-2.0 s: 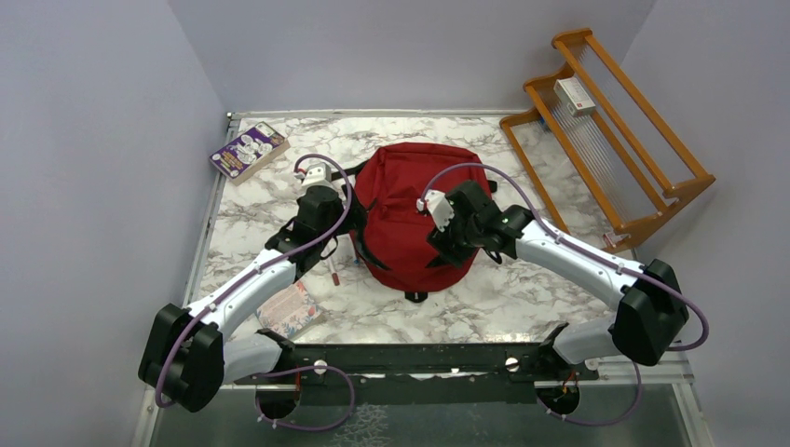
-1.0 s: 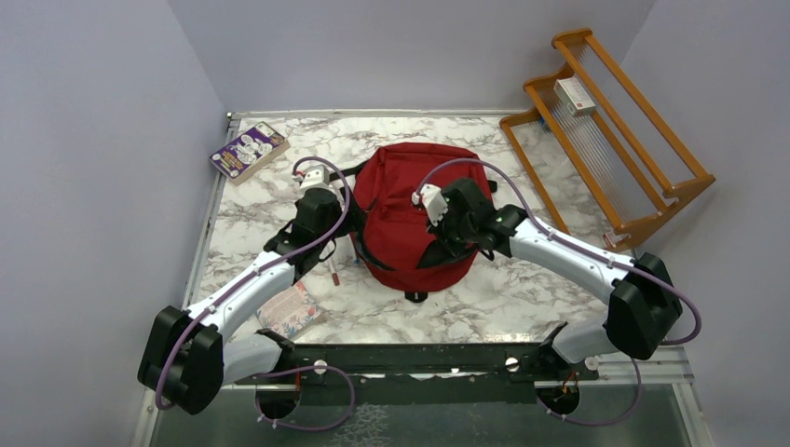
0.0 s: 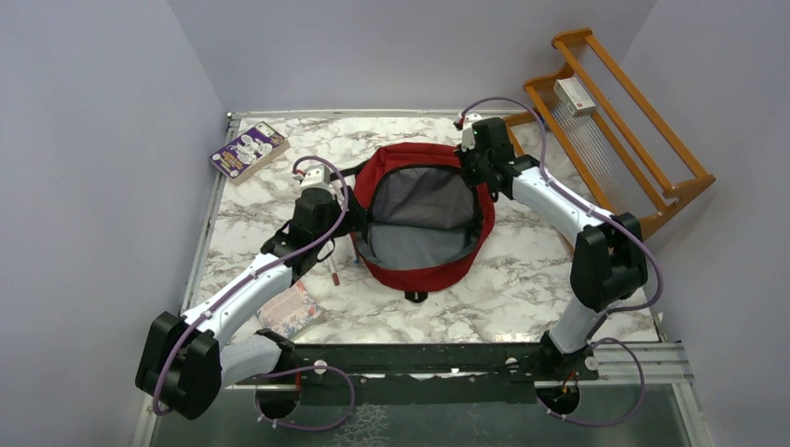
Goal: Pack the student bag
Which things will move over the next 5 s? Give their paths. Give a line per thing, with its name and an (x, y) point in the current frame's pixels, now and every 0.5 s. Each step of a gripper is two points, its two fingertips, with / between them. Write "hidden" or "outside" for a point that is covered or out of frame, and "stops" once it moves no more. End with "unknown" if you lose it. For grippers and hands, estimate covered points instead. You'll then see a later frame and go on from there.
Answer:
robot's left gripper: (335, 216)/(364, 210) (374, 206)/(397, 209) (398, 230)/(419, 237) (386, 215)/(409, 219) (382, 202)/(404, 204) (379, 201)/(401, 204) (376, 206)/(400, 208) (376, 179)/(403, 182) (332, 191)/(361, 188) (323, 202)/(352, 198) (322, 202)/(351, 198)
robot's right gripper: (464, 174)/(464, 174) (459, 162)/(459, 162) (455, 165)/(455, 165) (453, 163)/(462, 160) (455, 175)/(462, 173) (460, 200)/(465, 200) (466, 201)/(474, 200) (459, 178)/(471, 174) (416, 217)/(425, 199) (417, 224)/(422, 200) (419, 223)/(422, 199)

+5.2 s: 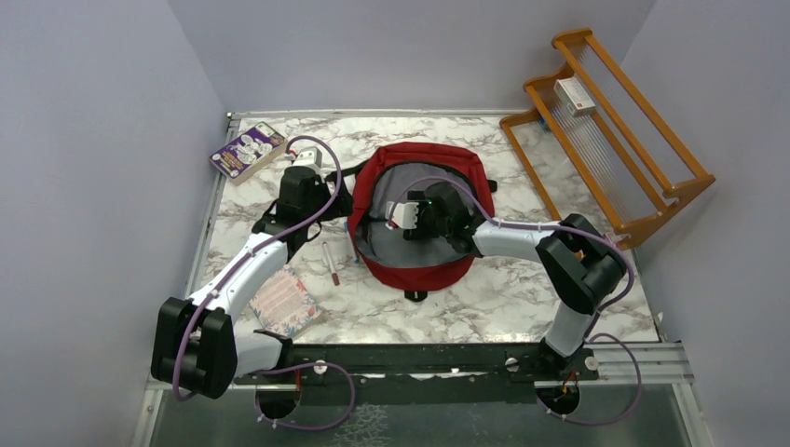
red backpack: (418, 217) (418, 213) (418, 208) (414, 209) (420, 197) (427, 180) (444, 195) (456, 205) (455, 209) (455, 217) (455, 223)
robot's left gripper: (322, 202)/(351, 198) (321, 202)/(351, 198) (321, 202)/(350, 198) (325, 195)/(356, 191) (337, 187)/(368, 185) (342, 169)/(373, 168) (362, 188)/(392, 189) (361, 206)/(391, 209) (380, 201)/(382, 201) (376, 179)/(377, 179) (358, 170)/(375, 172)
robot's right gripper: (420, 219)/(423, 196) (422, 206)/(424, 190) (417, 184)/(417, 184) (413, 144)/(413, 144) (431, 105)/(431, 105) (468, 102)/(468, 102) (484, 156)/(484, 156) (478, 164)/(478, 164) (479, 159)/(479, 159) (481, 196)/(481, 196) (471, 200)/(481, 199)

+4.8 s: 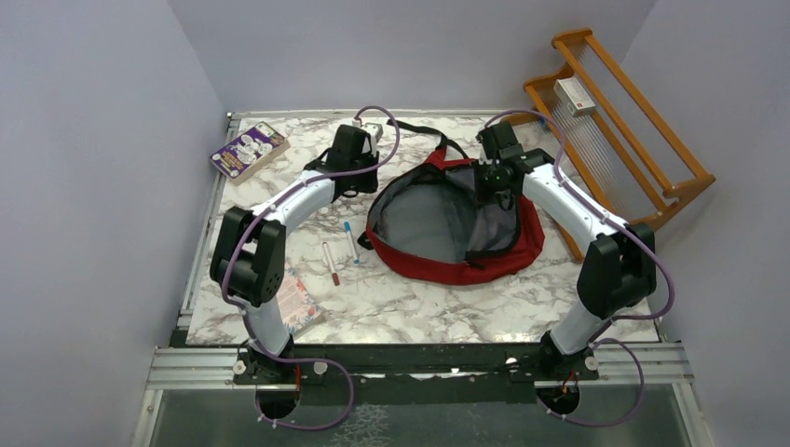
robot's left gripper: (372, 183)/(376, 184) (330, 164)/(356, 164) (291, 204)/(325, 191) (271, 242)/(302, 219) (248, 244)/(278, 218) (242, 247)/(272, 220) (243, 249)/(273, 222) (246, 259)/(276, 233) (249, 281)/(274, 253) (233, 304)/(253, 273) (242, 296)/(259, 264)
robot's right gripper: (477, 203)/(480, 202) (466, 190)/(478, 189) (450, 184)/(467, 182) (423, 201)/(437, 197) (342, 266)/(355, 259) (305, 290)/(318, 284) (297, 295)/(309, 290) (302, 290)/(302, 290) stops

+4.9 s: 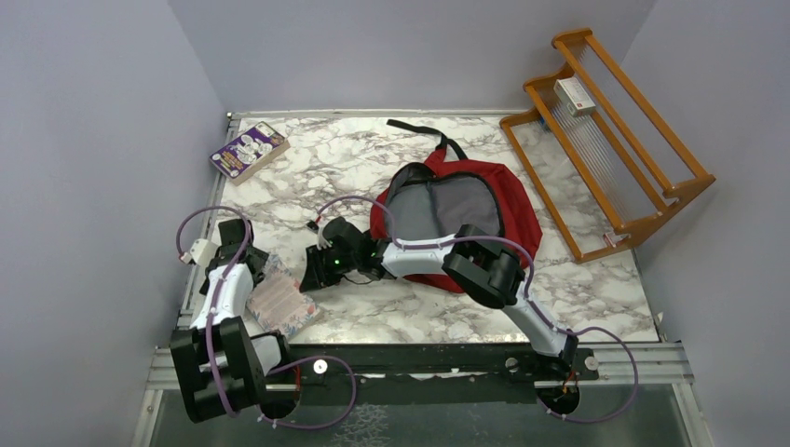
pink floral book: (280, 300) (291, 287) (303, 277) (309, 274) (311, 272) (314, 268) (318, 264) stops
robot's left gripper: (241, 297)/(257, 266) (257, 273)/(275, 244) (285, 251)/(306, 226) (282, 268)/(305, 243) (291, 258)/(313, 234) (286, 275)/(308, 250) (286, 273)/(309, 249) (292, 269)/(314, 246) stops
robot's right gripper: (302, 288)/(306, 287) (314, 270)/(323, 268) (323, 256)/(335, 255) (324, 252)/(336, 250) (324, 227)/(336, 226) (335, 226)/(346, 225) (332, 240)/(342, 241) (330, 247)/(342, 248) (326, 253)/(341, 253) (336, 248)/(336, 248) (339, 247)/(339, 247)

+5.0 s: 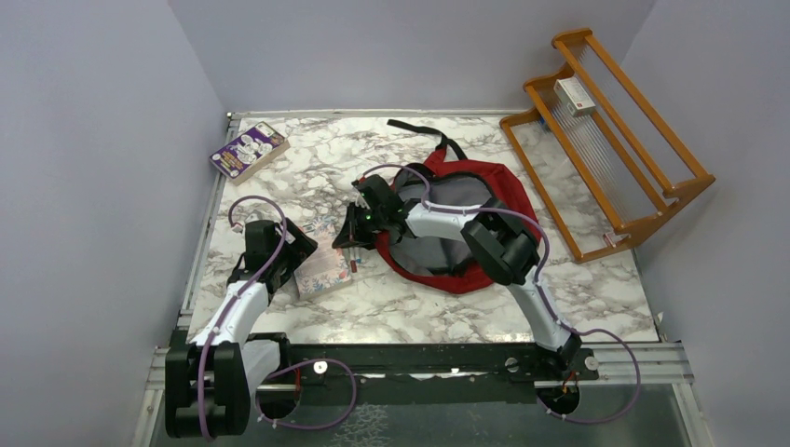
pink floral book: (321, 259) (324, 256) (329, 251) (329, 247) (327, 225) (329, 184) (381, 186) (421, 226) (423, 238) (423, 247) (425, 252)
robot's left gripper: (293, 264)/(317, 243) (301, 260)/(320, 244) (311, 260)/(322, 249) (320, 249)/(323, 245) (313, 231)/(317, 229) (312, 185)/(318, 185) (376, 179)/(380, 184) (406, 224)/(406, 231) (409, 237)/(408, 245) (409, 242)/(408, 250) (411, 213)/(410, 250)
robot's right gripper: (339, 247)/(339, 247) (341, 244)/(341, 244) (343, 241)/(343, 241) (344, 240)/(344, 240) (344, 235)/(353, 235) (377, 191)/(391, 188) (439, 193)/(472, 173) (441, 226)/(461, 186) (431, 246)/(442, 208) (428, 247)/(429, 236) (435, 248)/(436, 238)

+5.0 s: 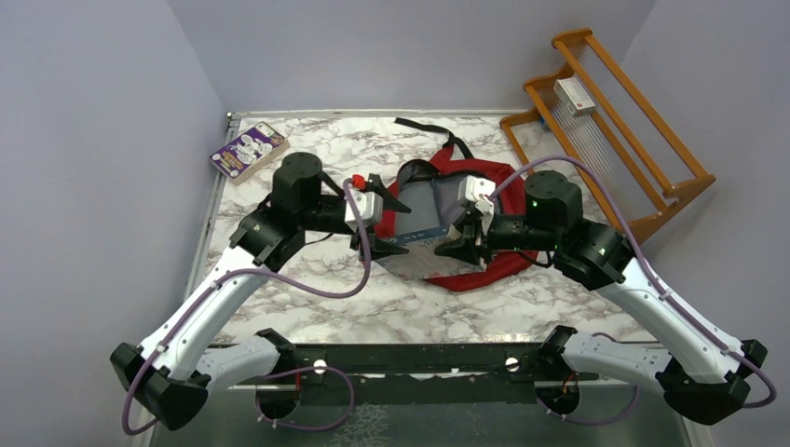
pink floral book: (425, 252) (422, 213) (431, 210) (432, 205) (431, 205) (431, 204) (432, 202) (435, 204) (420, 197) (377, 178) (355, 165)
robot's left gripper: (412, 213)/(410, 250) (366, 185)/(384, 224) (371, 177)/(388, 218) (390, 188)/(397, 226) (406, 204)/(407, 224) (407, 199)/(408, 229) (410, 209)/(410, 217) (414, 209)/(414, 217) (407, 201)/(410, 206) (368, 191)/(373, 192) (347, 184)/(353, 184)
robot's right gripper: (435, 248)/(436, 239) (437, 201)/(438, 193) (454, 203)/(452, 194) (459, 197)/(457, 187) (460, 194)/(459, 184) (462, 194)/(461, 184) (464, 194)/(462, 184) (464, 193)/(466, 167) (485, 157)/(504, 143) (462, 186)/(483, 184) (428, 217)/(457, 206)

